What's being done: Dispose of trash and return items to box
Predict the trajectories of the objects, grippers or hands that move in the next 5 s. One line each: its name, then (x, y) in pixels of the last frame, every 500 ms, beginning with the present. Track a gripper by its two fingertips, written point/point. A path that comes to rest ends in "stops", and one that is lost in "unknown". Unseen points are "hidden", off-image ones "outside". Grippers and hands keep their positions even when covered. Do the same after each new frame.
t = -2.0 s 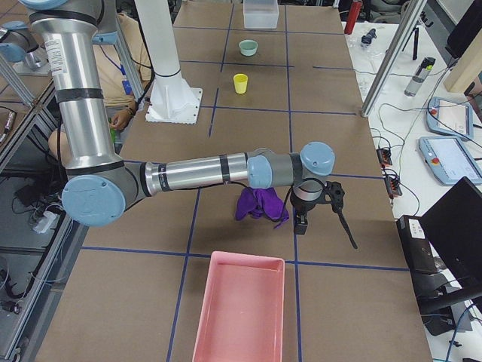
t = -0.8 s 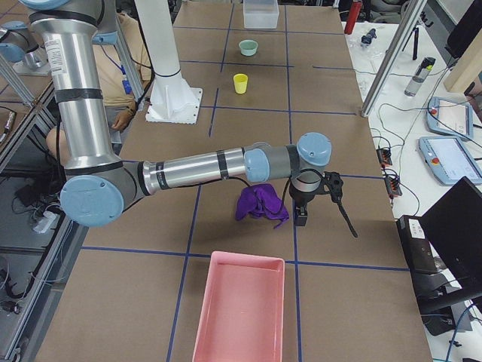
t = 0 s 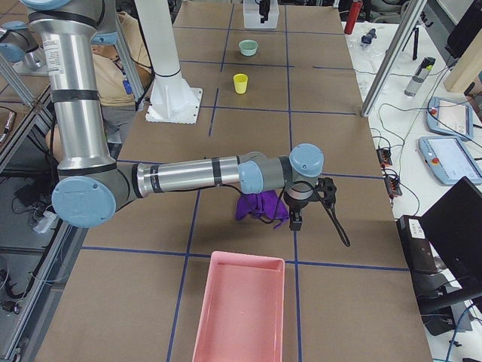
yellow cup: (240, 83) (240, 83) (240, 83) (240, 83) (240, 83) (240, 83) (248, 69) (259, 48) hidden hidden hidden
robot's left gripper: (266, 24)/(262, 26) (248, 52)/(247, 55) (241, 65)/(241, 73) (240, 69)/(239, 78) (240, 72)/(240, 82) (242, 79)/(242, 85) (243, 76)/(243, 76) (259, 48)/(259, 48) (274, 24)/(273, 24) outside outside
robot's right gripper: (291, 202)/(293, 227) (292, 204)/(293, 228) (291, 205)/(293, 229) (291, 206)/(292, 230) (291, 207)/(292, 231) (290, 208)/(291, 232) (292, 211)/(293, 235) stops

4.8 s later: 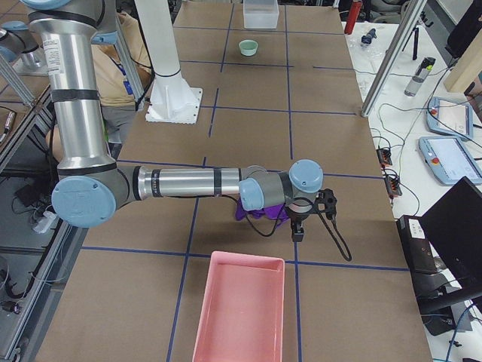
purple cloth: (261, 204) (261, 204) (261, 204) (261, 204) (261, 204) (261, 204) (261, 204) (261, 204) (261, 204) (261, 202) (257, 225)
robot's left gripper: outside outside (262, 6)/(262, 7) (259, 15)/(259, 15) (260, 17)/(258, 18) (267, 12)/(261, 15) outside/(267, 4) outside/(269, 1) outside/(269, 1) outside/(270, 1) (274, 10)/(271, 15)
robot's right gripper: (293, 212)/(295, 237) (293, 211)/(296, 236) (291, 209)/(293, 233) (290, 209)/(293, 233) (290, 209)/(292, 234) (284, 202)/(289, 225) (274, 184)/(273, 205) (268, 179)/(263, 199) (263, 191)/(258, 206) (261, 193)/(260, 194) (262, 182)/(262, 183)

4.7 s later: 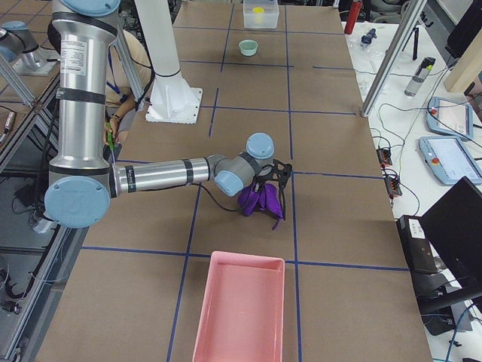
mint green bowl: (248, 48) (248, 48) (248, 48) (248, 48) (248, 48) (248, 48) (248, 48) (248, 48) (248, 46) (252, 31) (256, 16)
purple cloth: (261, 201) (255, 236) (249, 272) (246, 305) (245, 312) (245, 318) stops
robot's left gripper: outside/(271, 4) (273, 16)/(270, 20) (270, 26)/(268, 30) (268, 29)/(267, 33) (262, 35)/(261, 39) (255, 39)/(254, 45) (252, 41)/(251, 47) (250, 44)/(249, 49) (248, 48)/(248, 48) (252, 38)/(252, 38) (259, 17)/(259, 17)
robot's right gripper: (262, 187)/(262, 187) (261, 188)/(261, 189) (252, 237)/(252, 238) (252, 288)/(251, 290) (246, 300)/(243, 320) (258, 274)/(257, 307) (268, 253)/(267, 284) (277, 216)/(277, 243) (280, 187)/(278, 211) (279, 174)/(276, 197) (278, 173)/(275, 196)

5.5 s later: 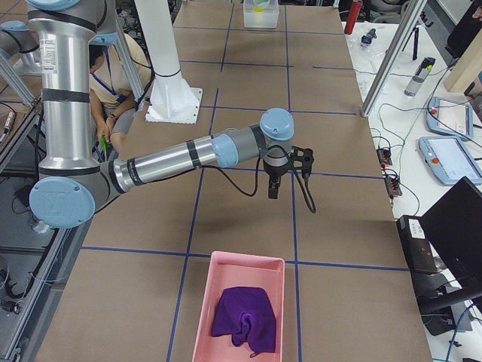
robot's left gripper: outside outside outside outside outside outside/(275, 3) (273, 1)/(270, 6) (271, 3)/(267, 8) outside/(264, 4) outside/(264, 4) outside/(269, 0)
robot's right gripper: (278, 173)/(274, 196) (278, 173)/(275, 196) (278, 174)/(274, 197) (278, 174)/(274, 197) (280, 184)/(278, 207) (278, 194)/(277, 218) (273, 207)/(273, 232) (270, 209)/(270, 234) stops

